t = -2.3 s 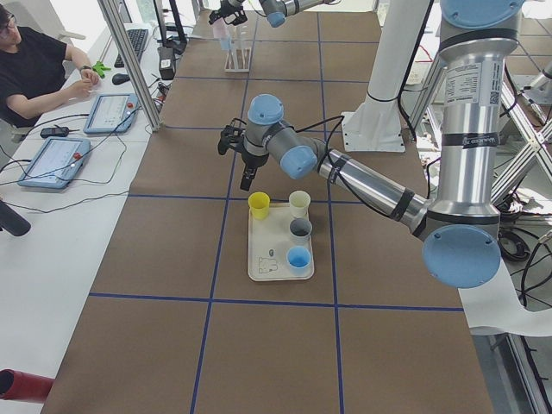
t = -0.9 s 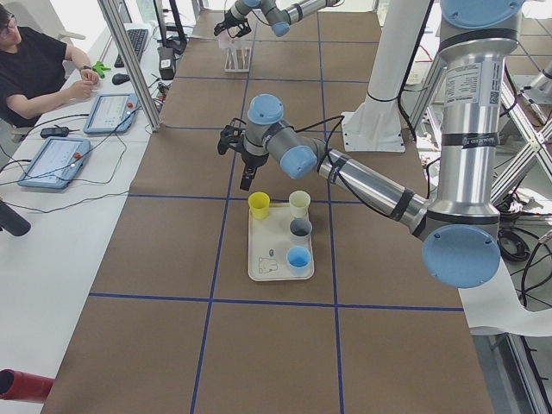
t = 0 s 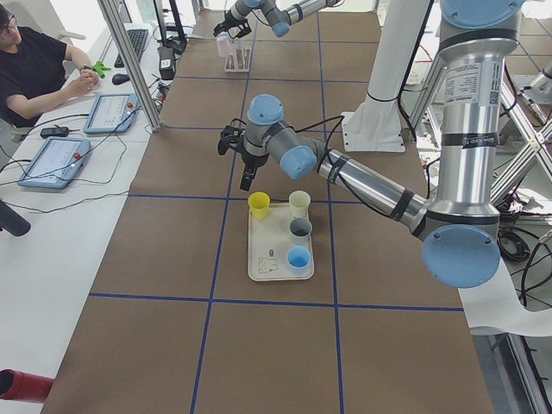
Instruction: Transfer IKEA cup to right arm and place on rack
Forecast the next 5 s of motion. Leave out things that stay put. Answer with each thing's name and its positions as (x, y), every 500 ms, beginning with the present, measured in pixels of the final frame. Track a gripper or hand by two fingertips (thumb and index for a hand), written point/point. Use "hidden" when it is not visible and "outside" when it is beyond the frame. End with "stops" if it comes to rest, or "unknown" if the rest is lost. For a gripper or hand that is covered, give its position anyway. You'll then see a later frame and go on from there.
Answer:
yellow cup: (259, 205) (259, 205) (259, 205) (259, 205) (259, 205) (259, 205) (259, 205) (259, 204) (259, 201) (256, 189) hidden
robot's left gripper: (245, 188)/(253, 166) (245, 189)/(253, 167) (244, 196)/(253, 175) (246, 214)/(255, 192) (246, 223)/(253, 200) (253, 221)/(256, 199) (256, 217)/(258, 202) (258, 213)/(258, 208) (259, 208)/(259, 207) (256, 199)/(256, 198) (250, 164)/(250, 164)
robot's right gripper: (225, 31)/(216, 35) (224, 29)/(212, 34) (227, 36)/(213, 32) (242, 54)/(226, 43) (254, 69)/(241, 58) (261, 78)/(248, 68) (263, 79)/(249, 70) (263, 79)/(250, 70) (263, 80)/(250, 70) (266, 83)/(252, 74) (273, 96)/(258, 88)

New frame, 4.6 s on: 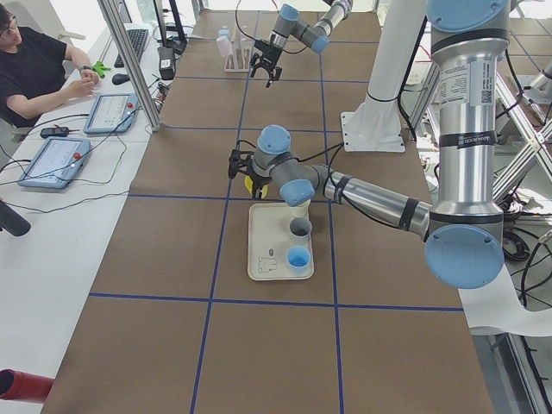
robot's left gripper: (254, 191)/(255, 190) (250, 154)/(250, 153) (254, 120)/(254, 119) (267, 97)/(267, 96) (271, 93)/(271, 93) (274, 94)/(274, 93) (275, 96)/(275, 95) (275, 96)/(275, 96) (276, 97)/(275, 95) (276, 102)/(273, 85) (265, 114)/(261, 92)
robot's right gripper: (268, 87)/(253, 77) (275, 98)/(259, 91) (278, 97)/(262, 91) (282, 97)/(265, 91) (285, 94)/(267, 89) (287, 94)/(269, 89) (288, 94)/(269, 90) (287, 95)/(270, 90) (285, 95)/(272, 91) (285, 95)/(272, 91) (275, 92)/(263, 88)

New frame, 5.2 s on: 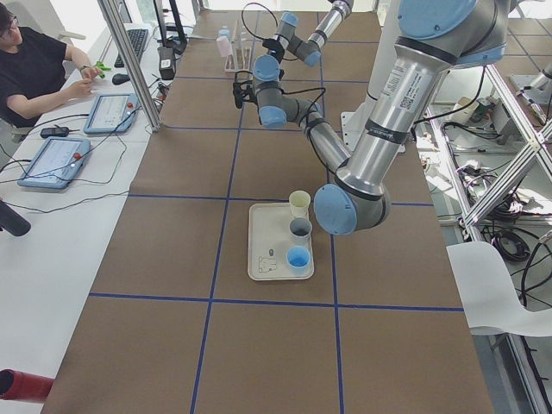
yellow cup: hidden (235, 53) (228, 28) (220, 9) (217, 7) (208, 3) (208, 0) (218, 1) (221, 7) (224, 14) (224, 16)
robot's left gripper: (262, 121)/(259, 100) (255, 148)/(259, 128) (248, 163)/(255, 143) (249, 164)/(256, 144) (249, 165)/(256, 145) (249, 166)/(256, 146) (249, 166)/(256, 146) stops
robot's right gripper: (268, 88)/(256, 84) (247, 63)/(235, 57) (230, 25)/(219, 18) (224, 6)/outside (222, 7)/outside (214, 3)/outside outside outside (225, 7)/(219, 9) stops

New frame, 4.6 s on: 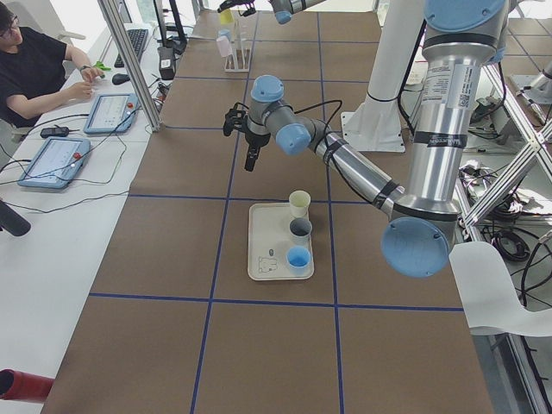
yellow cup: (225, 16) (224, 16) (223, 17) (223, 17) (223, 20) (224, 21) (225, 23) (225, 25) (225, 27) stops

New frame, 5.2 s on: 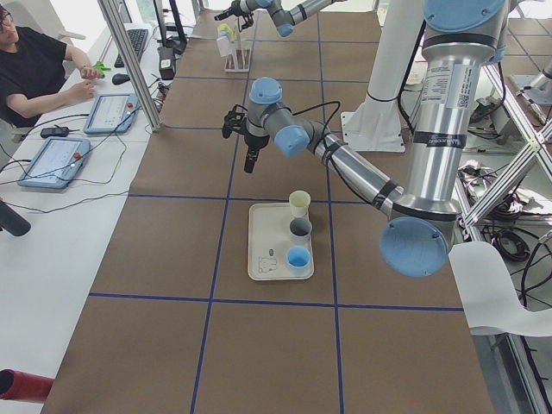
robot's left gripper: (249, 171)/(255, 151) (249, 172)/(255, 151) (248, 174)/(254, 153) (245, 195)/(253, 175) (254, 228)/(265, 208) (271, 268)/(281, 245) (283, 287)/(292, 262) (287, 285)/(294, 260) (288, 282)/(294, 260) (292, 277)/(298, 258) (292, 275)/(296, 261)
robot's right gripper: (225, 12)/(216, 18) (223, 10)/(214, 13) (232, 21)/(220, 13) (246, 28)/(233, 16) (259, 34)/(247, 25) (269, 45)/(257, 39) (275, 54)/(262, 48) stops

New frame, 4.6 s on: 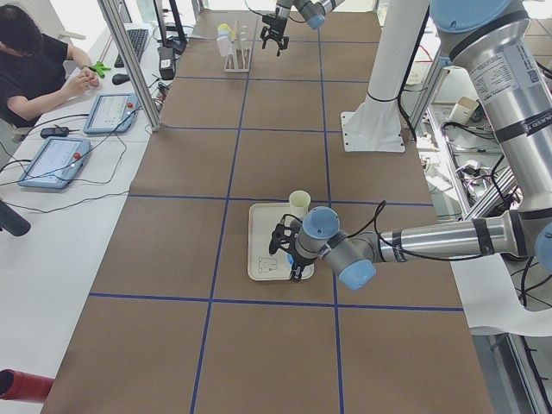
blue cup: (298, 260) (299, 258) (300, 256) (300, 254) hidden hidden (245, 155) hidden hidden hidden hidden
hand on the left: (86, 74)/(91, 80) (87, 78)/(91, 84) (89, 82)/(92, 88) (90, 86)/(93, 91) (91, 86)/(95, 91) stops
robot's left gripper: (293, 276)/(298, 259) (292, 274)/(296, 262) (296, 269)/(298, 262) (298, 264)/(298, 264) (297, 252)/(297, 252) (282, 233)/(282, 233) (247, 181)/(247, 180) (250, 134)/(250, 134) (264, 116)/(264, 115) (266, 109)/(266, 109) (266, 105)/(266, 105)
robot's right gripper: (278, 55)/(265, 48) (278, 55)/(265, 48) (278, 55)/(265, 48) (278, 55)/(265, 48) (277, 56)/(263, 49) (276, 60)/(262, 54) (278, 69)/(262, 64) (281, 80)/(264, 77) (291, 91)/(272, 89) (297, 96)/(278, 94) (299, 97)/(280, 94)

